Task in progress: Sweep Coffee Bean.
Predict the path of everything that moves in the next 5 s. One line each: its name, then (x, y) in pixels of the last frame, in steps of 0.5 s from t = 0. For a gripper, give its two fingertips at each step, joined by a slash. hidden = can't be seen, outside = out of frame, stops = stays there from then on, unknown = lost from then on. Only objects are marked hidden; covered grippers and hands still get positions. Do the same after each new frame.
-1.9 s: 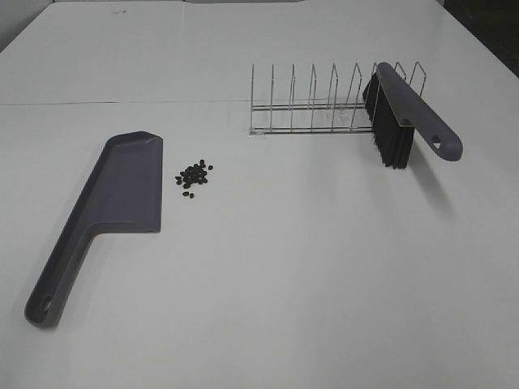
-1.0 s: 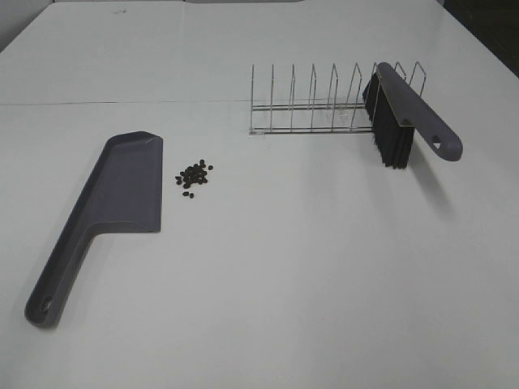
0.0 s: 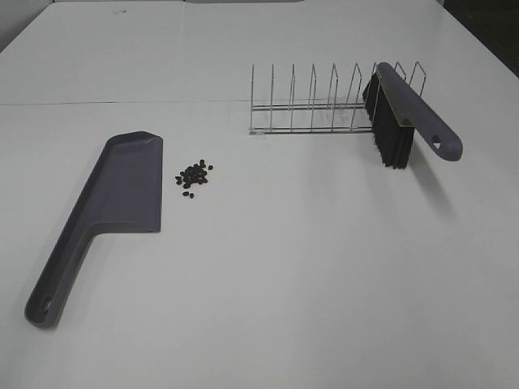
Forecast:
left gripper: outside outside outside outside outside outside outside outside (4, 204)/(52, 200) (28, 235)/(86, 233) (38, 250)/(94, 250)

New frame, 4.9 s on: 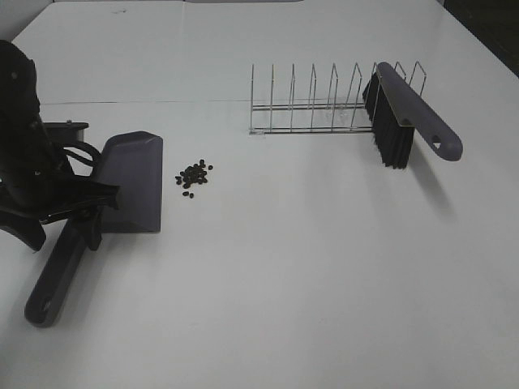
gray dustpan: (108, 207) (108, 207) (111, 205) (100, 190) (88, 172) (86, 168) (87, 167) (88, 166) (90, 167) stops
left gripper: (37, 250)/(94, 249) (43, 255)/(97, 255) (57, 259)/(86, 261) (44, 245)/(74, 247) (25, 230)/(57, 232) (21, 226)/(54, 228) (22, 225)/(55, 228) (24, 224)/(56, 227) (25, 224)/(58, 227) (27, 224)/(59, 228) (30, 224)/(62, 228)
right gripper: outside outside outside outside outside outside outside outside (466, 46)/(504, 47) (439, 51)/(476, 52) (399, 64)/(436, 63)

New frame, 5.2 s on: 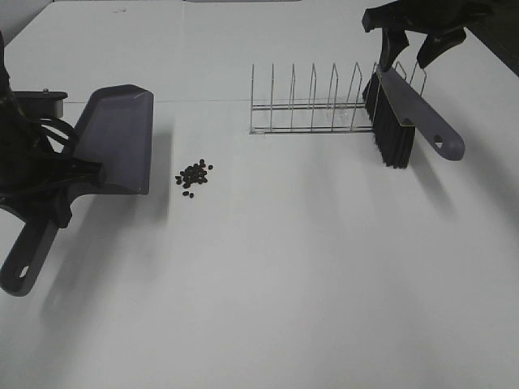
gray dustpan: (93, 166) (93, 166) (93, 166) (93, 165) (93, 166) (93, 166) (96, 174) (105, 192) (120, 214) stops
gray brush with black bristles: (405, 117) (403, 116) (399, 115) (404, 108) (422, 73) (439, 38) (420, 53) (377, 110) (361, 152) (330, 178) (262, 192)
dark coffee beans: (193, 176) (193, 176) (193, 176) (193, 176) (193, 176) (193, 176) (193, 176) (193, 176) (193, 176) (193, 176) (178, 181)
left gripper: (31, 224)/(63, 228) (31, 224)/(63, 228) (31, 224)/(63, 228) (31, 224)/(63, 227) (31, 224)/(63, 227) (31, 224)/(63, 227) (34, 230)/(66, 233) (43, 246)/(73, 249) (59, 266)/(87, 270) stops
right gripper: (384, 70)/(422, 68) (378, 85)/(414, 82) (385, 97)/(417, 96) (390, 97)/(415, 96) (403, 61)/(429, 59) (416, 25)/(444, 21) (391, 42)/(422, 38) (343, 104)/(375, 99) (329, 146)/(357, 142) (299, 173)/(326, 169) (230, 189)/(255, 184)

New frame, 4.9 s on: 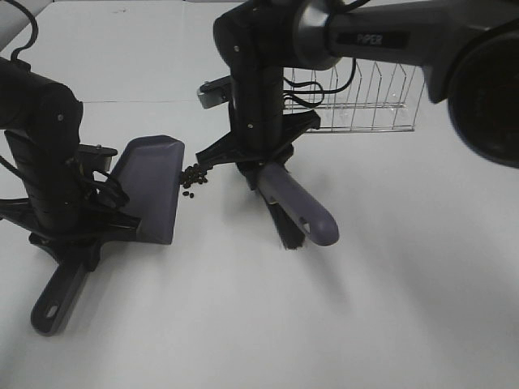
gray brush with black bristles: (285, 192) (202, 193) (239, 134) (286, 70) (349, 80) (417, 107) (434, 130) (422, 125) (414, 114) (409, 116) (404, 118)
dark coffee beans: (193, 176) (136, 196) (128, 200) (123, 201) (122, 202) (122, 202) (122, 202) (122, 202) (122, 202) (124, 201) (127, 200)
right gripper: (252, 190)/(277, 185) (168, 187)/(195, 183) (202, 126)/(232, 121) (245, 62)/(277, 55) (312, 73)/(343, 68) (384, 104)/(414, 100) (407, 132)/(435, 127) (397, 121)/(423, 117) (392, 108)/(418, 105) (388, 93)/(425, 89) (384, 77)/(433, 74)

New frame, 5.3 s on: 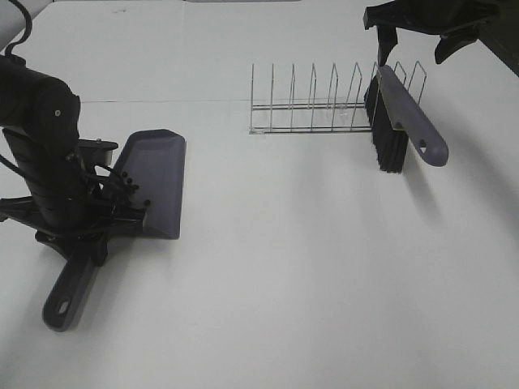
gray dustpan: (130, 209) (142, 211) (149, 212) stops
dark coffee beans: (128, 199) (140, 204) (148, 207) stops
left gripper: (70, 261)/(99, 266) (83, 263)/(127, 266) (85, 259)/(142, 260) (6, 182)/(78, 186) outside outside outside outside outside outside outside
right gripper: (381, 67)/(438, 63) (384, 73)/(441, 69) (389, 72)/(447, 67) (389, 17)/(450, 14) (450, 85)/(510, 84) outside outside outside outside outside outside

